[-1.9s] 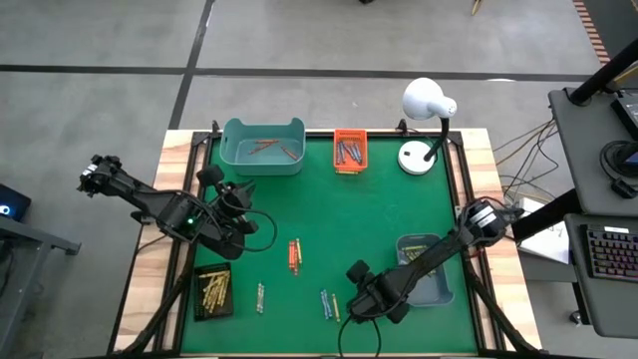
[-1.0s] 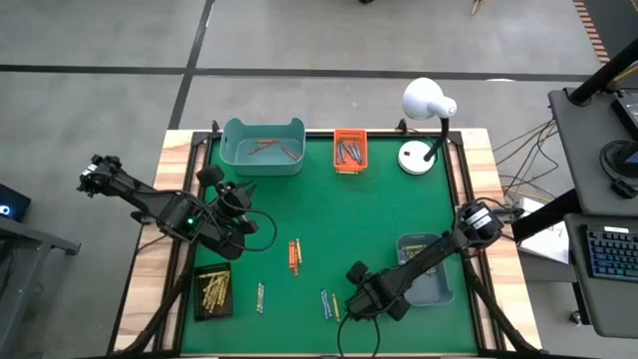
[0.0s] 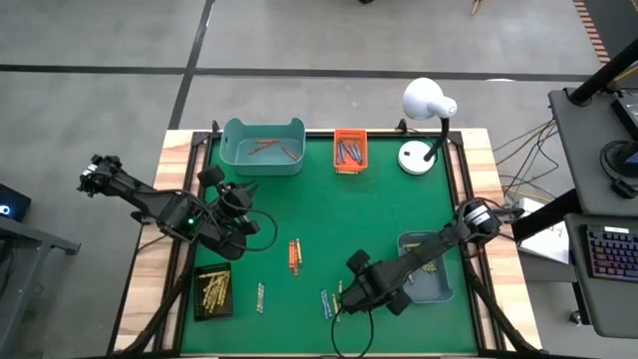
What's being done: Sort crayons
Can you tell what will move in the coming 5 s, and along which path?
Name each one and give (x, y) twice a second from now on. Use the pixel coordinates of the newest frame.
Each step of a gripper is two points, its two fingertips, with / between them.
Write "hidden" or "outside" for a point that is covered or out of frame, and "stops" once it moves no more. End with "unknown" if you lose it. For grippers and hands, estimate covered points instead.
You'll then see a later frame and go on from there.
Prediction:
red crayon: hidden hidden hidden (266, 113) (265, 119) (268, 145) stops
robot's left gripper: (255, 180)/(257, 183) (256, 193)/(258, 196) (249, 201)/(252, 204) (249, 199)/(251, 202) (249, 199)/(251, 202) (249, 199)/(251, 202) (258, 205)/(261, 208) (299, 211)/(300, 215) (332, 201)/(332, 204) (344, 187)/(344, 190) (339, 180)/(339, 182)
robot's right gripper: (377, 282)/(377, 281) (341, 235)/(341, 235) (279, 153)/(279, 152) (267, 120)/(267, 120) (266, 123)/(267, 122) (264, 126)/(267, 119) (294, 152)/(293, 145) (354, 217)/(352, 212) (379, 239)/(378, 236) (369, 209)/(369, 206) (364, 186)/(366, 184)

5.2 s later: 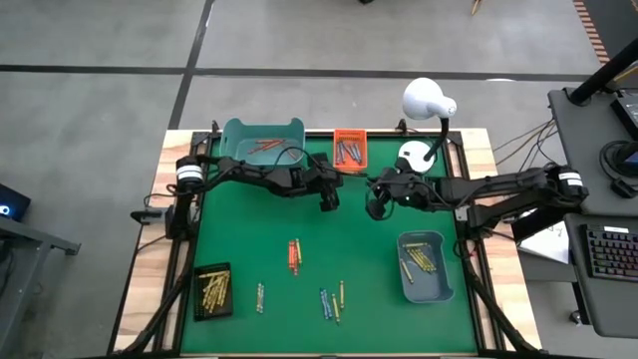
robot's left gripper: (338, 178)/(338, 180) (332, 172)/(334, 175) (334, 174)/(336, 179) (340, 178)/(340, 179) (339, 180)/(339, 180) (336, 174)/(336, 174) (335, 171)/(335, 171) (338, 178)/(338, 178) (339, 177)/(339, 177) (322, 160)/(322, 160) (306, 153)/(306, 153)
robot's right gripper: (365, 183)/(367, 181) (367, 176)/(368, 174) (367, 176)/(368, 174) (367, 176)/(368, 174) (367, 176)/(369, 174) (368, 175)/(369, 173) (369, 172)/(371, 170) (370, 172)/(371, 170) (366, 178)/(367, 177) (358, 184)/(359, 183) (353, 187)/(354, 186)

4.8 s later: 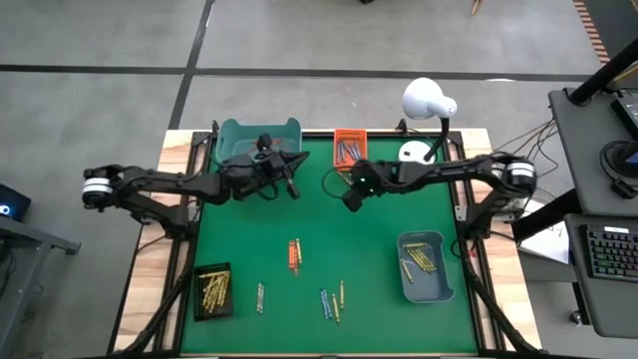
yellow crayon: (345, 179) (345, 179) (345, 179) (345, 179) (344, 184) (363, 216) (404, 257) (412, 265) (418, 289) stops
robot's left gripper: (309, 153)/(309, 153) (309, 155)/(309, 155) (309, 154)/(309, 154) (309, 153)/(309, 153) (311, 159)/(311, 159) (312, 161)/(312, 161) (312, 161)/(312, 161) (311, 160)/(311, 160) (314, 171)/(314, 171) (314, 201)/(314, 201) (313, 214)/(313, 214)
robot's right gripper: (351, 187)/(353, 185) (348, 187)/(350, 185) (347, 186)/(354, 180) (347, 187)/(350, 184) (349, 193)/(349, 193) (368, 222)/(369, 222) (415, 265)/(415, 265) (433, 269)/(434, 267) (413, 263)/(417, 255) (400, 251)/(402, 244) (400, 246)/(402, 239)

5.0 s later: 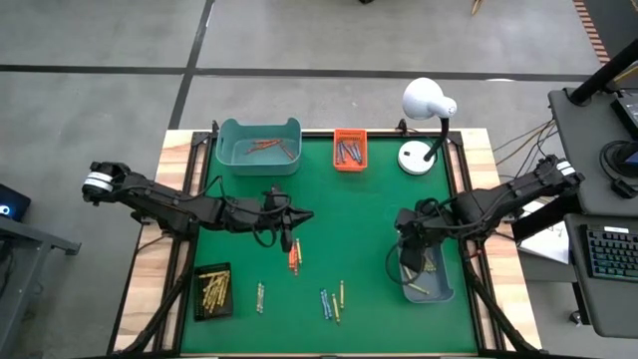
yellow crayon: (299, 250) (299, 250) (299, 250) (299, 250) (299, 250) (299, 250) (299, 250) (300, 250) (303, 250) (313, 250) (321, 249)
red crayon: (290, 255) (290, 255) (290, 255) (290, 255) (290, 255) (290, 255) (290, 255) (290, 255) (292, 254) (288, 242) (284, 226)
robot's left gripper: (313, 214)/(313, 214) (310, 232)/(310, 232) (304, 251)/(304, 251) (298, 260)/(298, 260) (285, 256)/(285, 256) (287, 248)/(288, 249) (286, 248)/(293, 251) (285, 248)/(292, 251) (283, 248)/(289, 251) (283, 248)/(284, 248) (284, 238)/(285, 238)
robot's right gripper: (400, 246)/(402, 239) (398, 239)/(400, 232) (401, 239)/(402, 232) (399, 234)/(400, 227) (398, 234)/(399, 227) (397, 234)/(398, 228) (397, 234)/(398, 228) (397, 234)/(398, 228) (396, 234)/(397, 228) (396, 234)/(397, 228) (383, 233)/(384, 227)

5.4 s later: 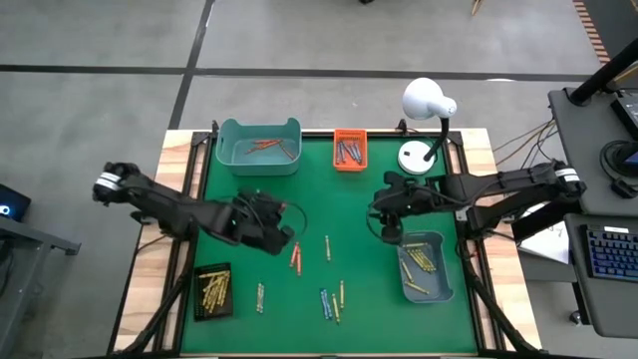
red crayon: (280, 213) hidden (251, 146) (250, 148) (249, 154) hidden hidden (249, 156) stops
robot's left gripper: (283, 207)/(283, 207) (262, 149)/(262, 149) (250, 139)/(250, 139) (249, 137)/(251, 138) (258, 129)/(260, 131) (285, 134)/(287, 137) (287, 165)/(289, 168) (289, 187)/(290, 191) stops
robot's right gripper: (369, 216)/(369, 210) (358, 197)/(359, 191) (356, 200)/(357, 193) (355, 198)/(357, 193) (354, 175)/(358, 171) (344, 212)/(347, 209) (337, 229)/(341, 225) (326, 238)/(330, 233) stops

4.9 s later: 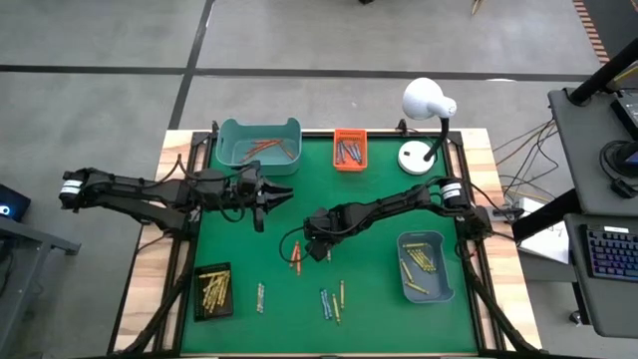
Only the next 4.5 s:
yellow crayon: (328, 248) (333, 247) (357, 233) (407, 246) (421, 264) stops
robot's left gripper: (293, 190)/(294, 194) (293, 189)/(294, 192) (293, 191)/(294, 194) (293, 190)/(294, 194) (294, 191)/(295, 194) (300, 194)/(300, 197) (300, 199)/(300, 203) (307, 217)/(307, 220) (311, 238)/(312, 241) (295, 244)/(297, 246)
robot's right gripper: (325, 241)/(328, 237) (326, 239)/(327, 239) (345, 226)/(345, 225) (393, 232)/(394, 231) (418, 250)/(418, 250) (412, 255)/(414, 254) (409, 256)/(412, 254) (393, 255)/(395, 252) (381, 239)/(382, 235) (379, 232)/(381, 228)

